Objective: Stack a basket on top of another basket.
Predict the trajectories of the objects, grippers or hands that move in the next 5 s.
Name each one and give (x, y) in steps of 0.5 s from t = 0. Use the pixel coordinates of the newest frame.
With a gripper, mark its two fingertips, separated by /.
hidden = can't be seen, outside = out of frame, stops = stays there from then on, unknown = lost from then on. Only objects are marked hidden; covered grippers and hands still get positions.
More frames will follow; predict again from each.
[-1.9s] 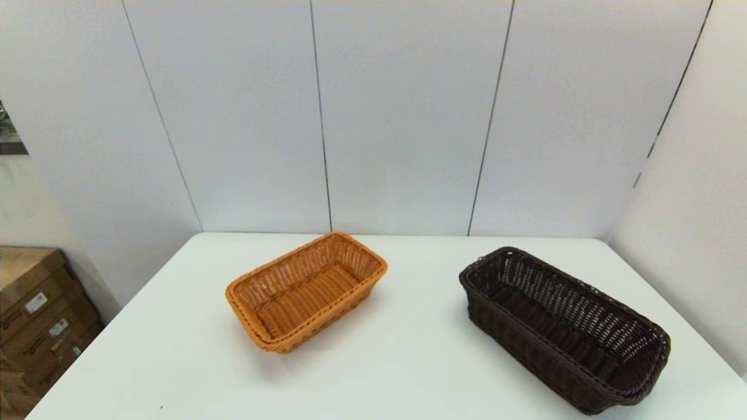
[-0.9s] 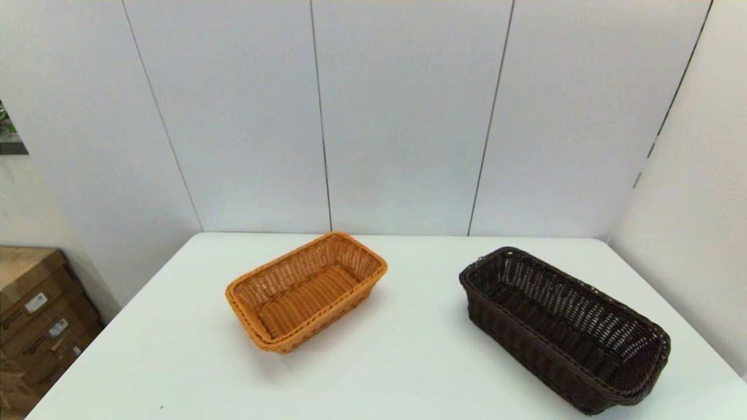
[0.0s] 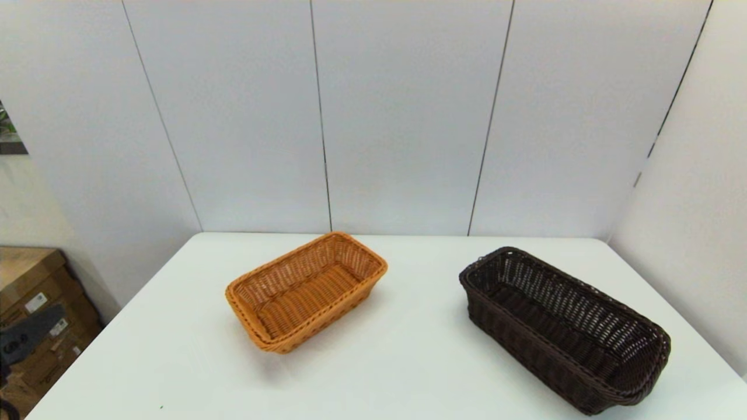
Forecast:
robot's left gripper: outside/(59, 305) (43, 375)/(103, 310) (109, 391)/(159, 323) (154, 379)/(206, 320) (188, 353)/(239, 304) (211, 341)/(258, 298) (222, 346)/(268, 304) (228, 347)/(272, 306) (234, 345)/(277, 306) (238, 339)/(281, 301) (250, 330)/(277, 306)

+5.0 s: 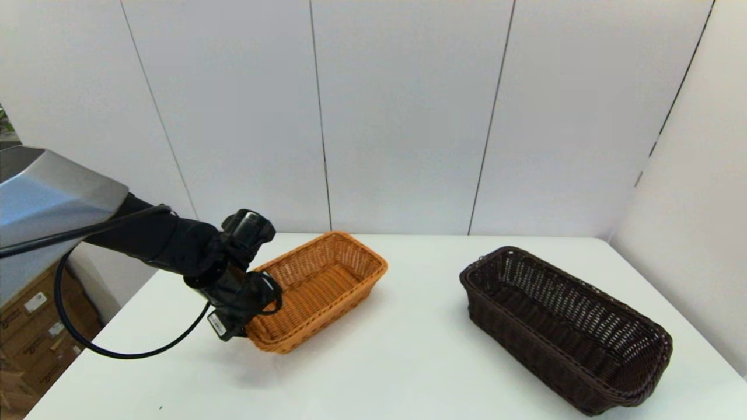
orange wicker basket: (307, 293) (312, 289) (320, 288) (332, 289) (344, 315) (345, 341) (335, 353) (331, 355) (334, 351) (342, 339) (354, 333)
robot's left gripper: (250, 330)/(277, 306) (263, 322)/(268, 317) (263, 316)/(269, 311) (268, 312)/(273, 306) (261, 335)/(267, 330) (255, 353)/(261, 349) (240, 345)/(246, 342) (241, 336)/(246, 334) (252, 334)/(257, 332) (263, 324)/(268, 322) (277, 323)/(281, 321)

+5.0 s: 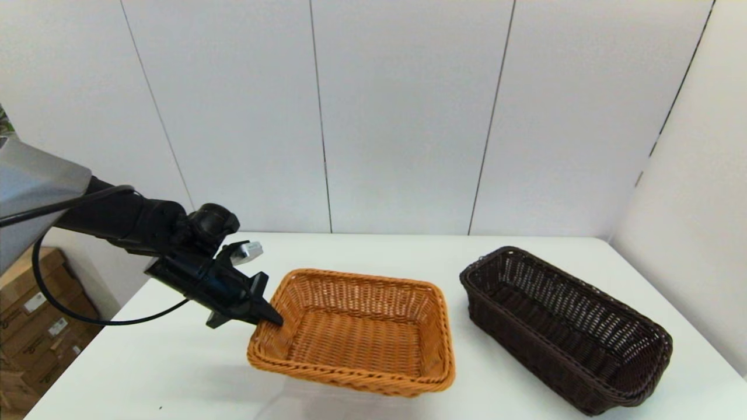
robot's left gripper: (277, 323)/(281, 321) (279, 326)/(284, 324) (282, 325)/(287, 323) (282, 328)/(287, 325) (280, 328)/(285, 325) (281, 327)/(285, 324) (284, 328)/(289, 325) (285, 329)/(290, 326) (276, 334)/(299, 321) (271, 335)/(305, 316) (265, 323)/(303, 305)

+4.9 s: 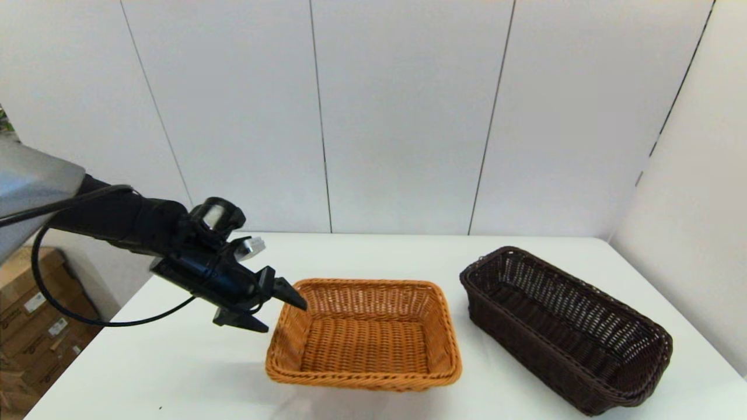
robot's left gripper: (268, 327)/(305, 307) (238, 313)/(280, 313) (196, 287)/(241, 296) (53, 349)/(97, 390) outside outside outside outside outside stops

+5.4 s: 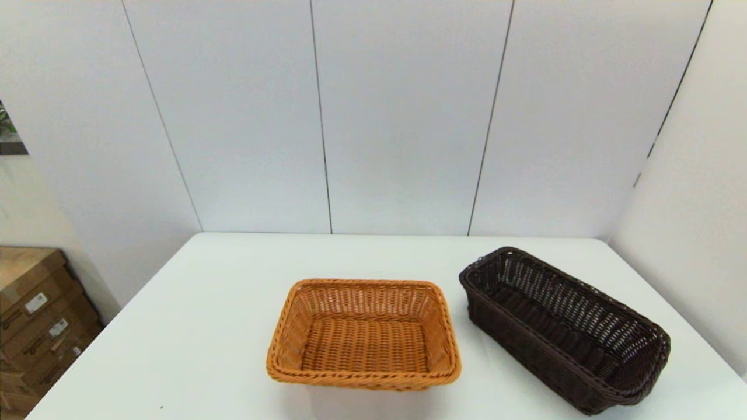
robot's right gripper: outside outside outside outside outside outside outside (724, 350)/outside (678, 351)/outside (628, 347)/(713, 411) (605, 345)/(685, 403)

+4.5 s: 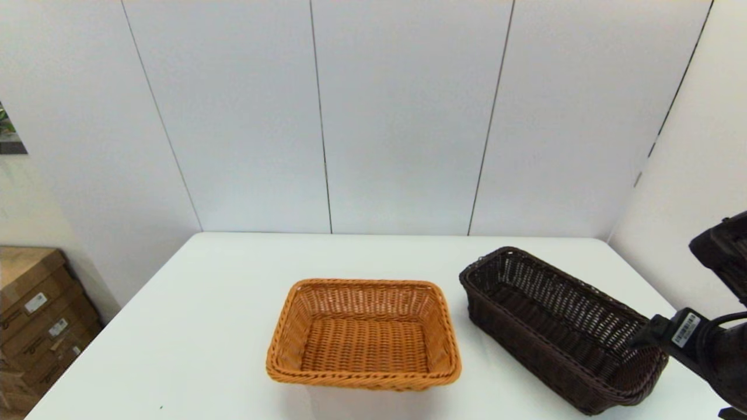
robot's right gripper: (625, 347)/(710, 410) (605, 345)/(685, 403) (607, 344)/(684, 399) (605, 345)/(677, 399) (594, 355)/(660, 411) (587, 351)/(651, 405) (585, 351)/(649, 404) (594, 354)/(658, 407) (614, 372)/(636, 391) (622, 382)/(630, 388) (620, 362)/(627, 369)

